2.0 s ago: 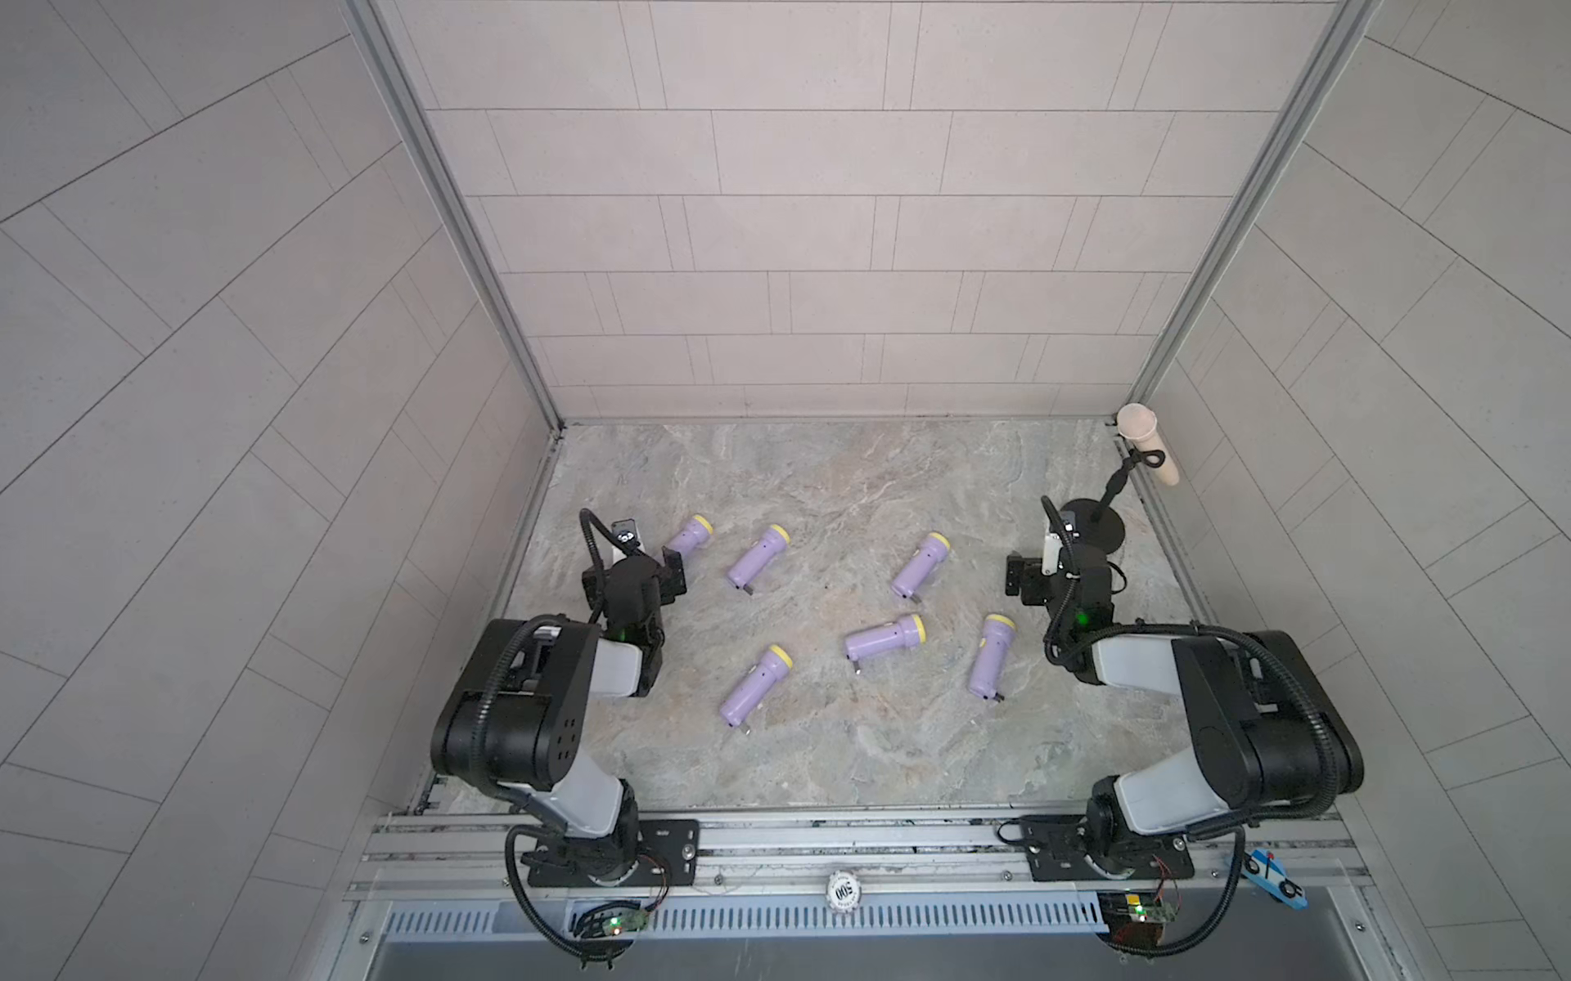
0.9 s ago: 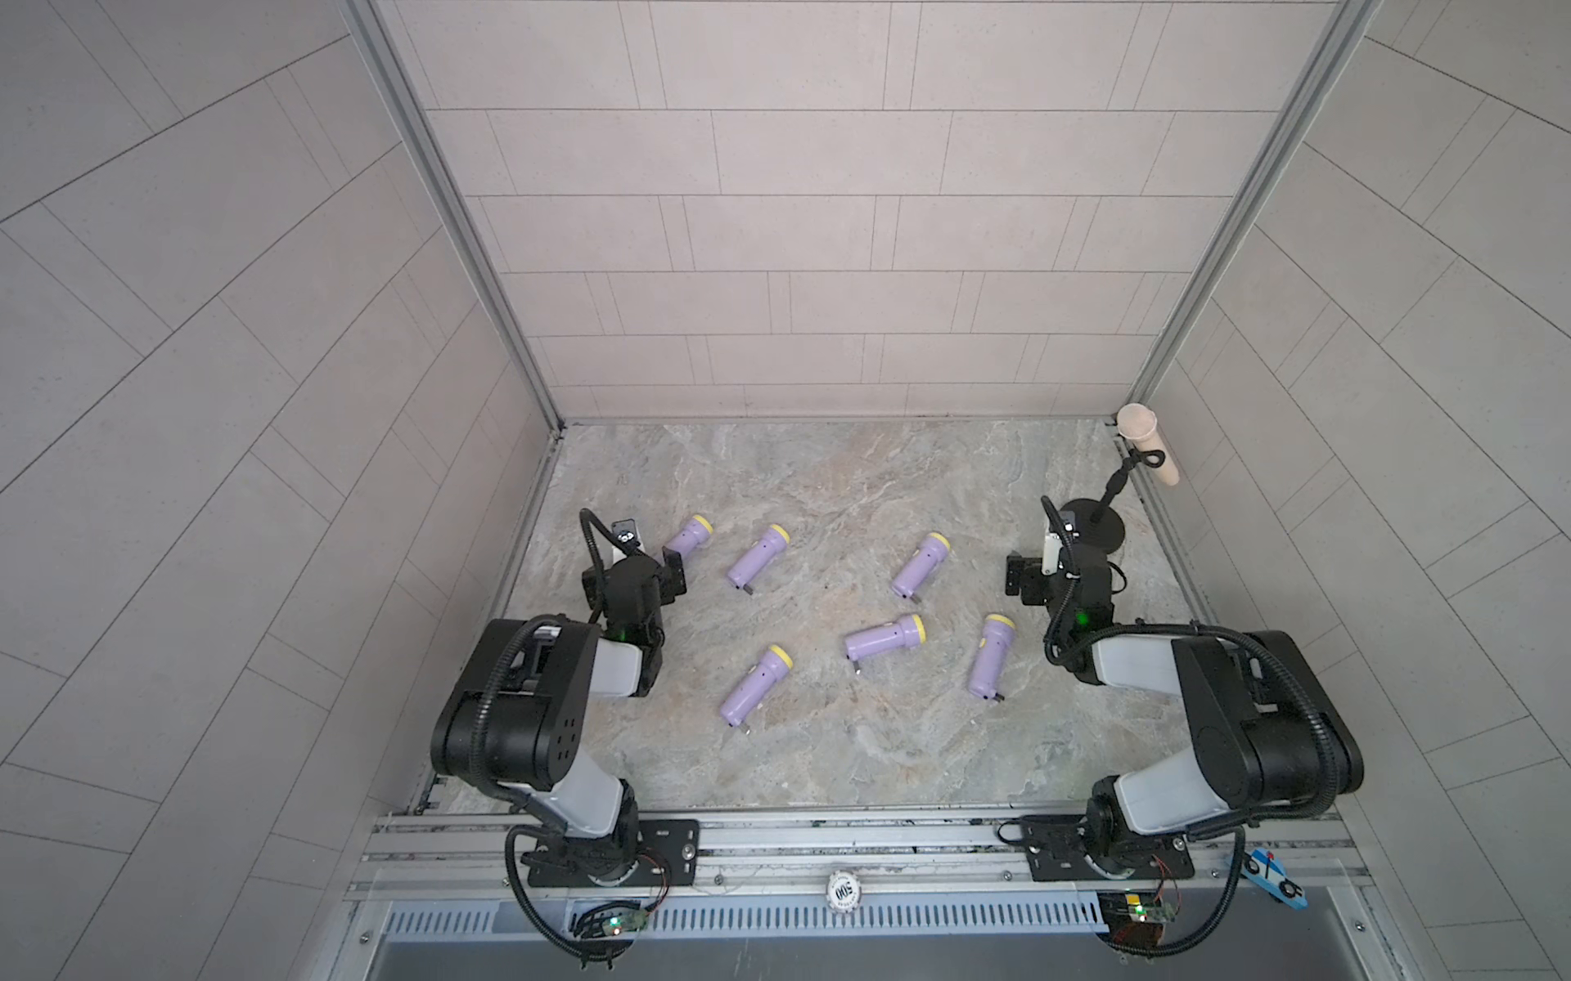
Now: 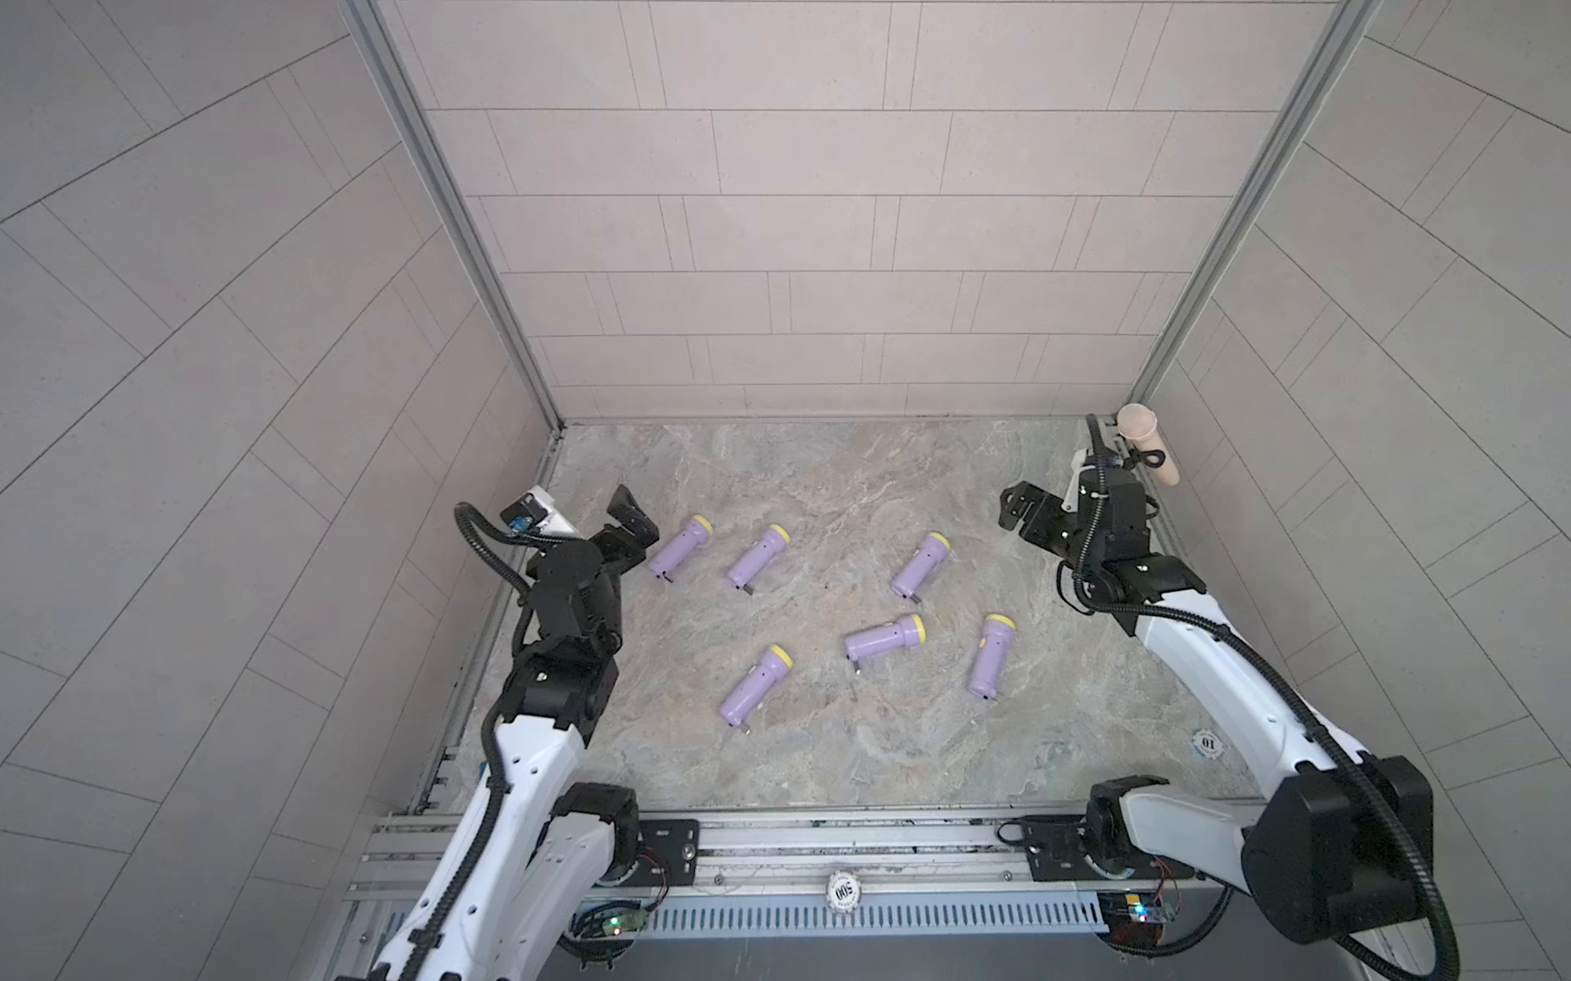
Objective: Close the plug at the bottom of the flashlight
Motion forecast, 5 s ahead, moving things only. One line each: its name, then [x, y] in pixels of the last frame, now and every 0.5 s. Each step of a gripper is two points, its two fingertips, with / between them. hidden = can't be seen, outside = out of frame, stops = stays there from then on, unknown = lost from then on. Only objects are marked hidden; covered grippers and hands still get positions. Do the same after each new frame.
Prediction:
left gripper: [624, 488]/[562, 525] [648, 535]/[584, 559] [682, 503]/[611, 515] [684, 530]/[612, 540] [685, 557]/[614, 564] [689, 546]/[620, 558] [692, 541]/[623, 551] [695, 542]/[630, 549] [698, 544]/[638, 549] [701, 546]/[646, 549] [700, 548]/[653, 549]
right gripper: [1006, 495]/[1073, 520] [965, 544]/[1031, 552] [938, 596]/[1004, 594] [932, 606]/[997, 600] [925, 616]/[989, 606] [909, 628]/[973, 616] [900, 634]/[964, 622] [896, 638]/[958, 625] [893, 641]/[953, 627] stops

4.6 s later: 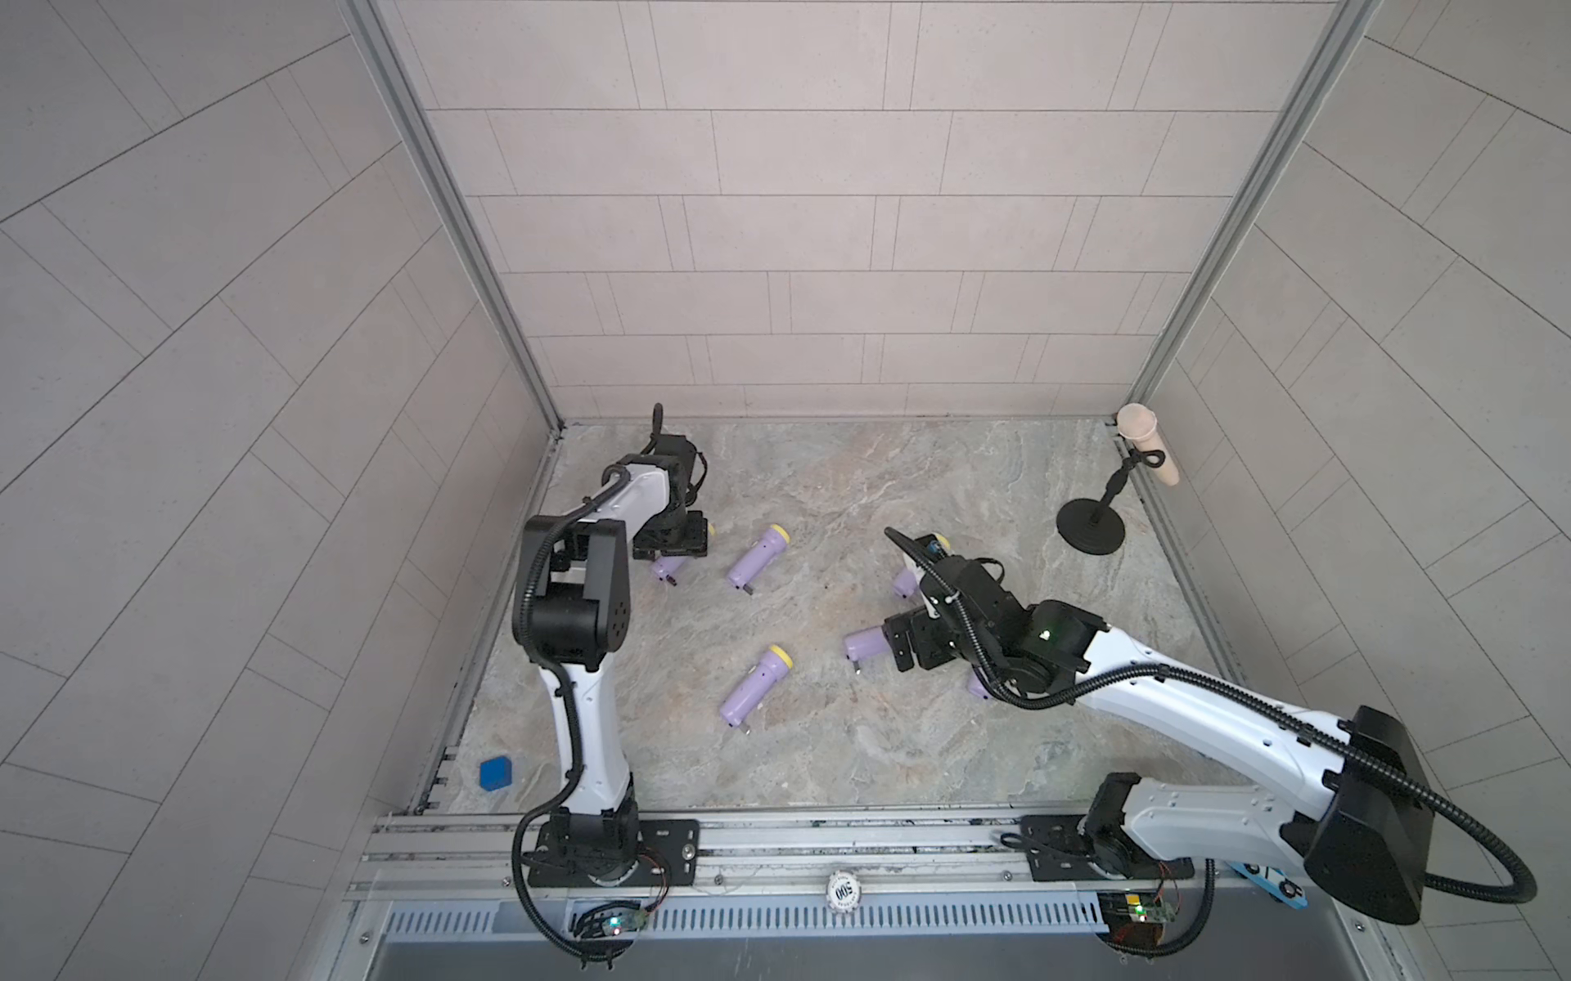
purple flashlight with yellow rim: [680, 547] [680, 546] [680, 544] [681, 537] [684, 515] [714, 491] [756, 474] [765, 465] [776, 468] [790, 478] [794, 482]
left gripper: [702, 547]/[648, 549] [700, 548]/[654, 549] [697, 549]/[660, 549] [699, 540]/[662, 543] [703, 513]/[669, 524] [735, 494]/[708, 510] [780, 475]/[753, 495] [789, 462]/[763, 484] [797, 463]/[775, 485] [809, 471]/[787, 492] [812, 477]/[791, 497]
right gripper: [889, 645]/[947, 630] [884, 649]/[943, 633] [879, 652]/[938, 635] [877, 648]/[936, 631] [878, 633]/[939, 620] [894, 596]/[956, 586] [895, 584]/[951, 584] [865, 557]/[914, 567] [855, 528]/[885, 542] [830, 522]/[849, 532] [821, 516]/[835, 523]

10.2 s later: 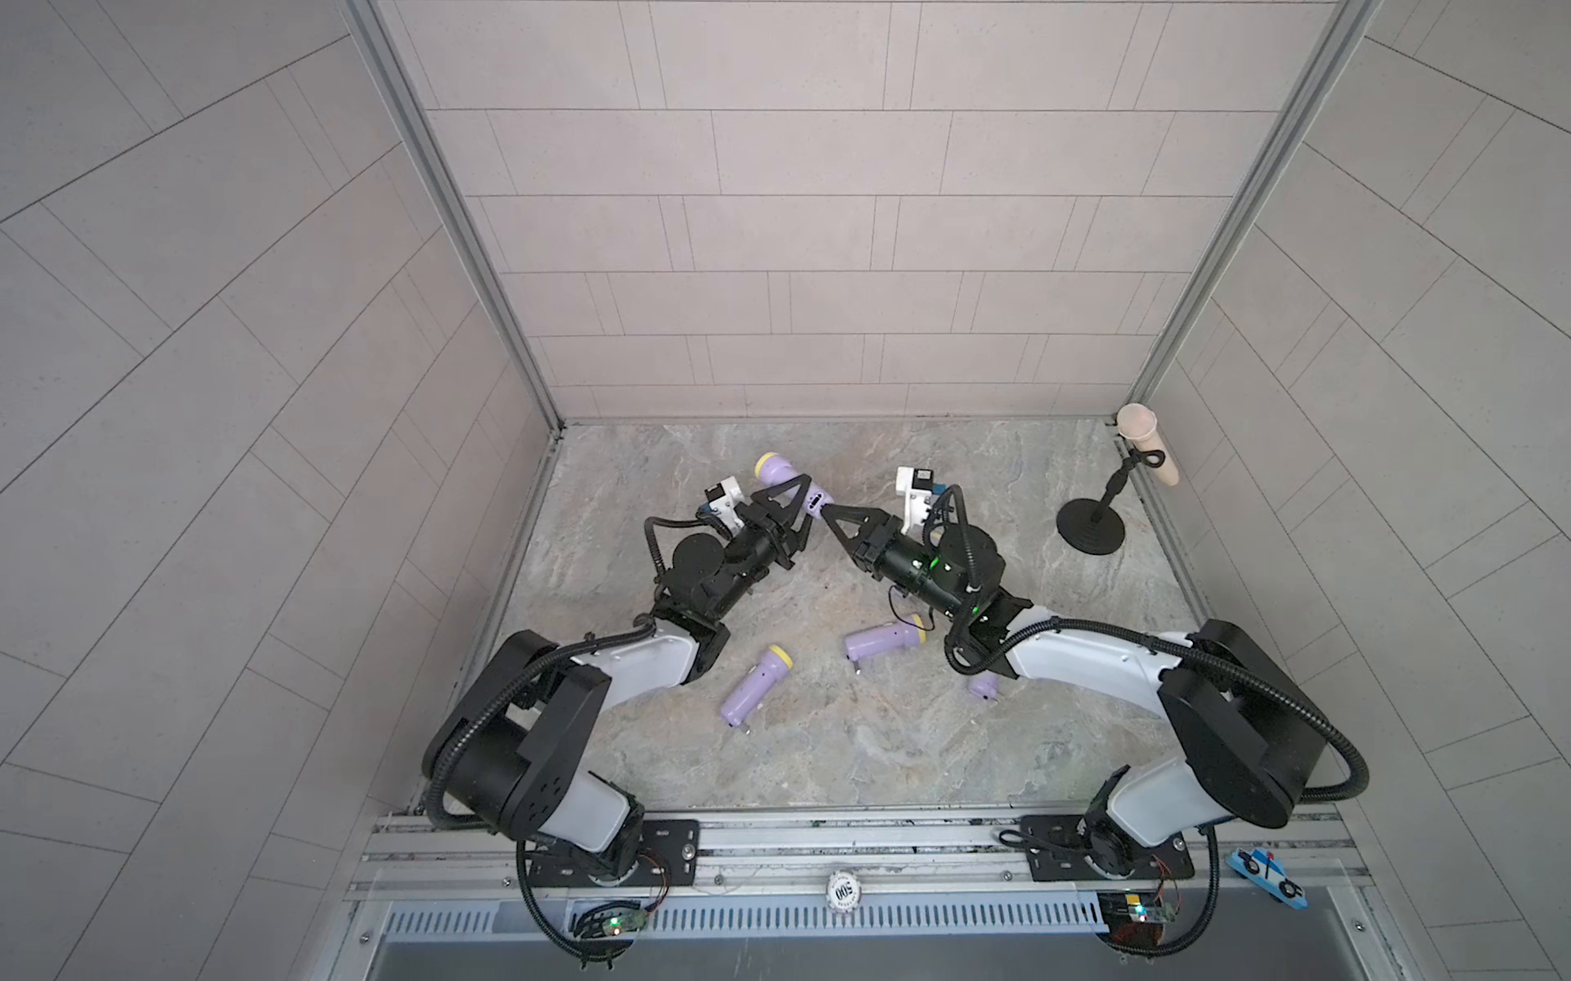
purple flashlight with yellow rim: [790, 483] [788, 481] [788, 483] [777, 489] [767, 495] [756, 500] [715, 518] [682, 533] stops
left gripper: [810, 476]/[788, 495] [808, 473]/[785, 493] [805, 473]/[783, 495] [796, 481]/[773, 502] [787, 488]/[763, 508] [778, 495]/[754, 515] [736, 517]/[704, 525] [702, 536]/[665, 533] [702, 541]/[665, 539] stops
right gripper: [820, 505]/[827, 508] [820, 505]/[827, 508] [817, 505]/[825, 508] [842, 506]/[850, 508] [867, 507]/[875, 508] [891, 508]/[901, 508] [921, 544]/[953, 536] [944, 576]/[993, 562] [937, 589]/[986, 574] [930, 601]/[979, 586] [928, 598]/[977, 584]

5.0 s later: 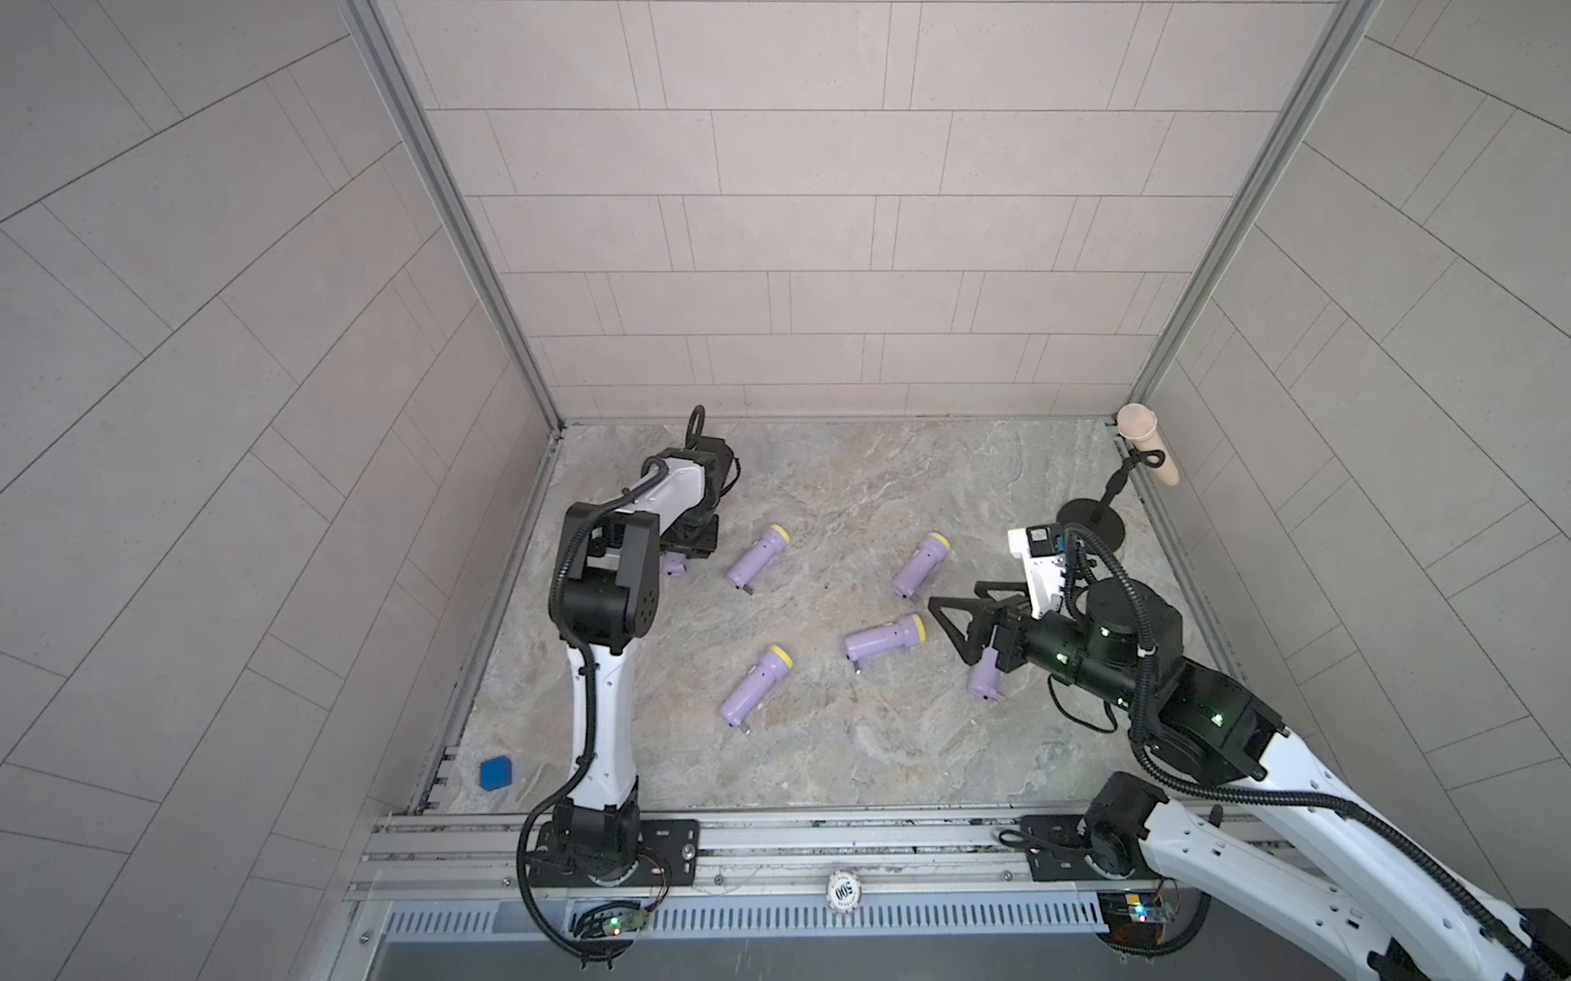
purple flashlight with yellow rim: [758, 557] [758, 557] [758, 557] [758, 557] [758, 557] [758, 556] [756, 555] [754, 554] [754, 547] [755, 531] [762, 519]
left gripper: [709, 549]/[658, 540] [712, 547]/[653, 537] [717, 525]/[658, 515] [741, 541]/[685, 524] [766, 557]/[713, 534] [779, 566]/[730, 541] [776, 565]/[733, 545] [773, 564]/[736, 549] [773, 555]/[736, 543] [774, 538]/[737, 532] [782, 522]/[747, 526]

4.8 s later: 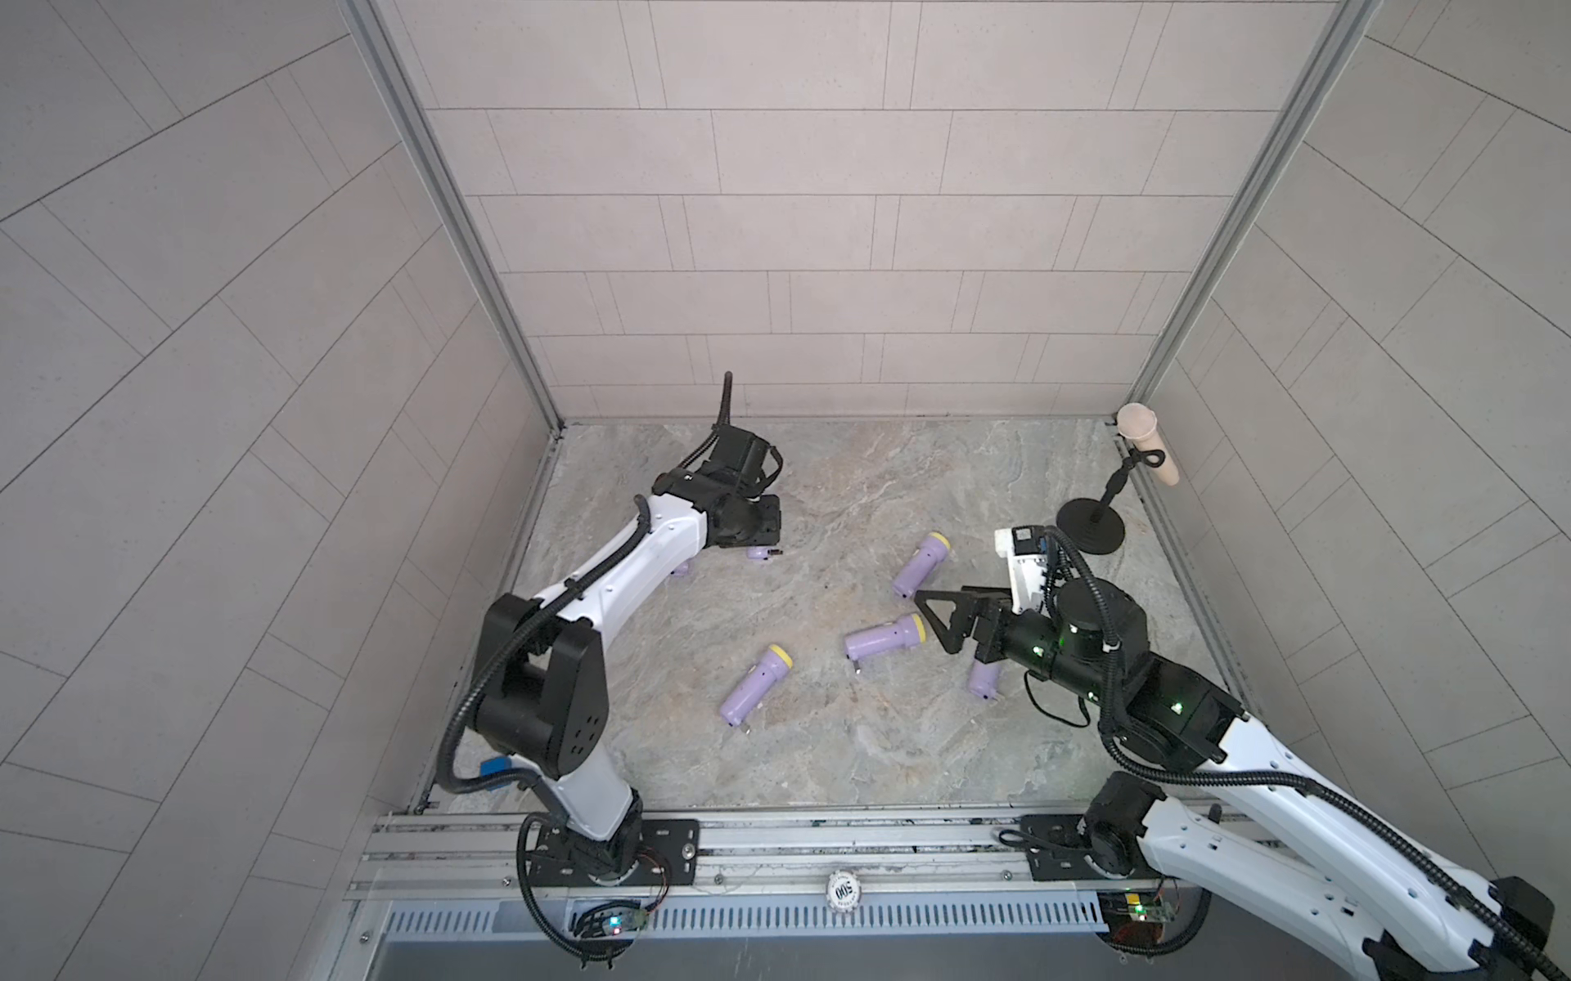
purple flashlight with yellow rim: [756, 522] [771, 513] [784, 503] [792, 495] stops
left gripper: [776, 527]/[739, 527] [792, 515]/[759, 523] [806, 503]/[778, 518] [811, 490]/[787, 510] stops
right gripper: [913, 594]/[965, 589] [897, 570]/[942, 576] [879, 549]/[917, 564] [854, 533]/[885, 552] [833, 519]/[857, 540] [827, 513]/[847, 532] [825, 510]/[837, 527] [822, 508]/[829, 523] stops

